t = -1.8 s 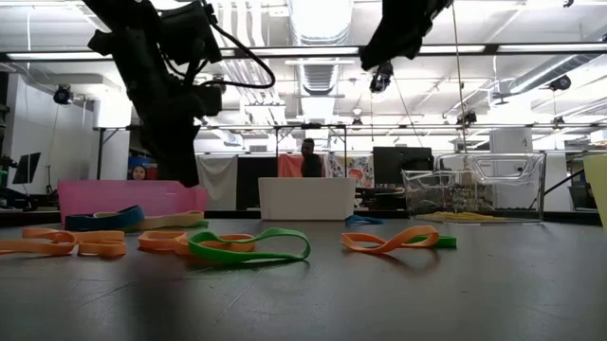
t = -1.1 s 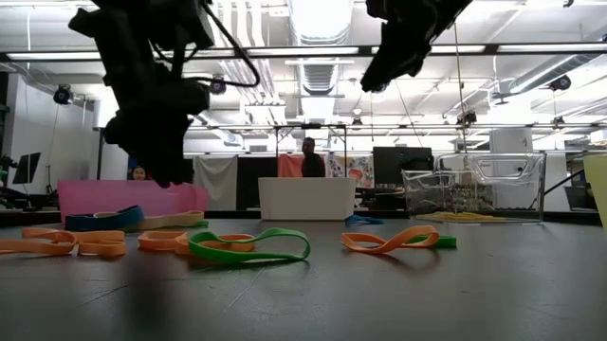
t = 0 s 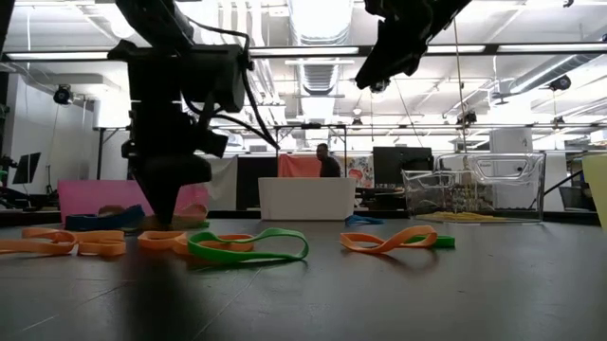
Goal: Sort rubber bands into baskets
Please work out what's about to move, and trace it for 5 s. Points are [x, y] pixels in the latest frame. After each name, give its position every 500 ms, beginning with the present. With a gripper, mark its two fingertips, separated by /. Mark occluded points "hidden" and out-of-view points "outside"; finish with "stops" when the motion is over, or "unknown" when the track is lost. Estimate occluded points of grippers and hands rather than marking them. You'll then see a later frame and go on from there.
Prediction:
tan rubber band: [155, 217] [178, 176] [156, 83] hidden hidden hidden hidden hidden hidden hidden hidden
left gripper: [164, 227]/[168, 225] [178, 169]/[183, 167] [157, 70]/[163, 67] outside outside outside outside [67, 63]/[74, 57] [113, 65]/[123, 64] [132, 126]/[145, 130] [158, 131]/[170, 132]
right gripper: [356, 81]/[360, 89] [357, 85]/[361, 92] [357, 85]/[361, 93] [353, 90]/[357, 98] [353, 92]/[357, 100] [349, 88]/[353, 95] [344, 83]/[347, 88] [336, 70]/[340, 74] [364, 98]/[369, 102] [385, 114]/[390, 119] [375, 135]/[380, 141]

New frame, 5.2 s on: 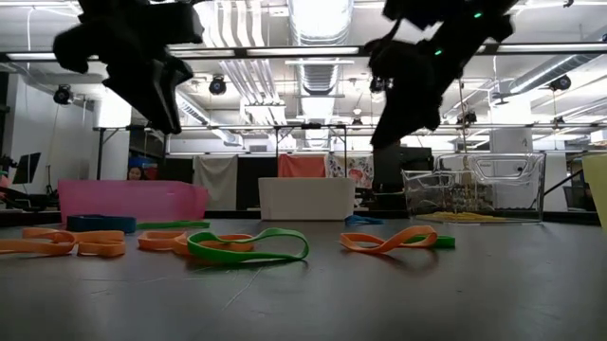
blue rubber band: [363, 221] [363, 221] [363, 221] [363, 221] [348, 206] [274, 135] [246, 98] [245, 88] [243, 93] [232, 111] [186, 142]
left gripper: [168, 134]/[179, 133] [186, 99]/[199, 101] [198, 61]/[204, 55] [199, 45]/[205, 40] [207, 55]/[211, 49] [214, 80]/[219, 74] [227, 97]/[231, 91] [241, 98]/[244, 92] [240, 103]/[242, 97] [228, 112]/[230, 107] [184, 139]/[188, 137]
right gripper: [371, 143]/[377, 150] [356, 172]/[367, 177] [344, 209]/[359, 207] [348, 224]/[353, 222] [335, 200]/[340, 202] [258, 120]/[262, 125] [231, 73]/[234, 80] [226, 63]/[229, 70] [229, 69]/[234, 78] [235, 88]/[244, 99] [252, 112]/[265, 124]

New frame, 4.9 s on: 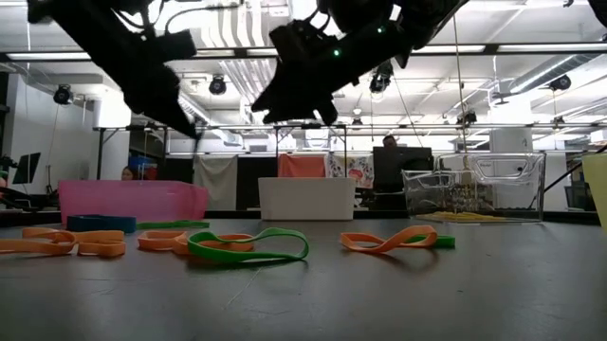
blue rubber band: [198, 138] [147, 157] [143, 172] hidden hidden hidden hidden hidden hidden hidden hidden
green rubber band: [188, 224] [188, 224] [188, 224] [188, 224] [188, 224] [188, 224] [195, 218] [202, 212] [228, 156] [236, 121] [245, 122]
left gripper: [195, 138]/[199, 135] [148, 145]/[154, 140] [155, 154]/[164, 146] [180, 167]/[189, 164] [198, 191]/[208, 186] [201, 227]/[208, 220] [208, 216]/[214, 210] [214, 204]/[220, 201] [236, 138]/[240, 134] [248, 101]/[252, 96] [250, 101]/[255, 95]
right gripper: [251, 110]/[264, 122] [256, 119]/[269, 131] [261, 128]/[274, 139] [264, 136]/[277, 147] [265, 138]/[278, 150] [269, 143]/[282, 154] [268, 141]/[280, 153] [267, 140]/[278, 151] [256, 124]/[267, 134] [248, 107]/[254, 115] [252, 109]/[256, 116]

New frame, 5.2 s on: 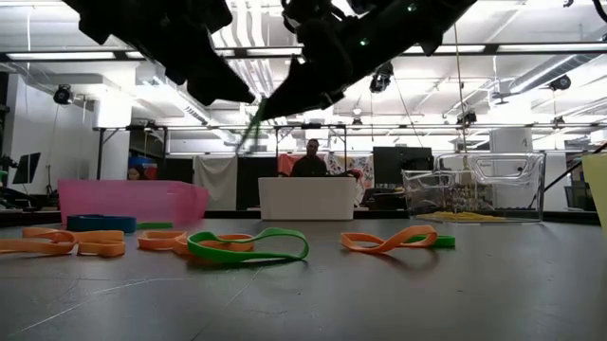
green rubber band: [252, 126] [444, 90] hidden hidden hidden hidden hidden hidden hidden hidden hidden
green rubber band: [429, 242] [429, 242] [429, 242] [429, 242] [429, 242] [429, 242] [429, 242] [423, 242] [435, 192] [451, 132] hidden
left gripper: [249, 103]/[255, 97] [230, 119]/[234, 115] [230, 128]/[236, 123] [208, 146]/[214, 142] [170, 155]/[175, 152] [173, 150]/[180, 148] [183, 146]/[189, 143] [187, 144]/[194, 142] [190, 144]/[197, 141] [193, 143]/[199, 139] [196, 140]/[203, 137]
right gripper: [256, 114]/[261, 120] [443, 100]/[449, 102] outside outside [473, 97]/[480, 99] [425, 127]/[434, 131] [405, 210]/[421, 214] [404, 230]/[415, 233] [431, 188]/[440, 191] [464, 129]/[472, 132] outside

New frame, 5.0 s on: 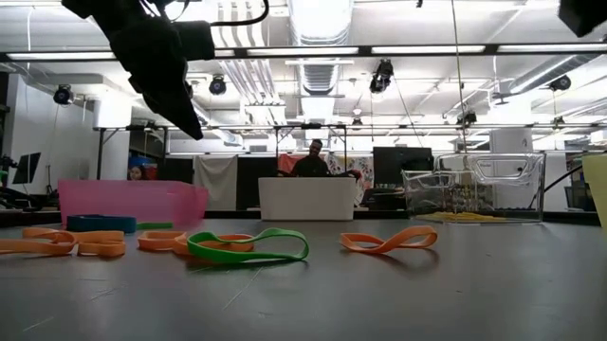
orange rubber band: [162, 241] [162, 241] [162, 241] [162, 241] [163, 241] [181, 214] [224, 156] [252, 137] [281, 117] [334, 135] [323, 154]
left gripper: [196, 140]/[203, 137] [195, 146]/[201, 142] [162, 174]/[178, 178] [152, 215]/[169, 215] [164, 240]/[174, 235] [184, 211]/[192, 207] [226, 144]/[233, 140] [253, 121]/[258, 117] [279, 99]/[284, 93] [258, 99]/[267, 88] [243, 102]/[252, 91]
right gripper: outside outside outside [529, 89]/[538, 95] [516, 91]/[525, 97] [470, 85]/[477, 91] [388, 71]/[392, 79] [330, 87]/[336, 95] [272, 103]/[280, 112] [311, 129]/[316, 135] [310, 143]/[315, 147]

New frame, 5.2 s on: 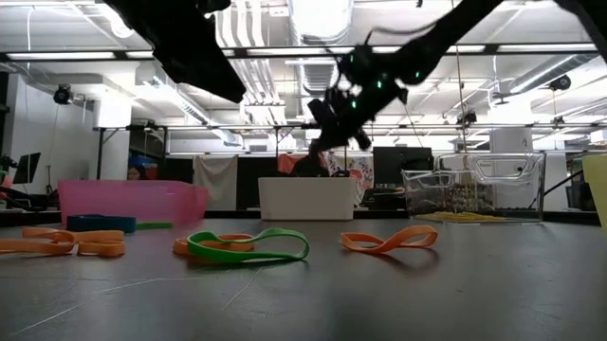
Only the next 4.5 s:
green rubber band: [146, 225] [146, 225] [146, 225] [146, 225] [146, 225] [158, 216] [189, 193] [229, 131] [249, 105] [245, 107]
left gripper: [237, 103]/[246, 92] [210, 131]/[221, 123] [184, 159]/[197, 155] [160, 187]/[174, 185] [150, 213]/[159, 210] [158, 216]/[164, 213] [189, 185]/[195, 182] [235, 113]/[241, 108] [249, 88]/[255, 82] [250, 88]/[256, 82]
right gripper: [309, 149]/[315, 152] [312, 127]/[317, 133] [314, 105]/[319, 114] [316, 87]/[320, 99] [314, 86]/[320, 99] [314, 90]/[319, 103] [312, 99]/[316, 112] [305, 113]/[311, 123] [313, 121]/[319, 132] [304, 85]/[305, 97]

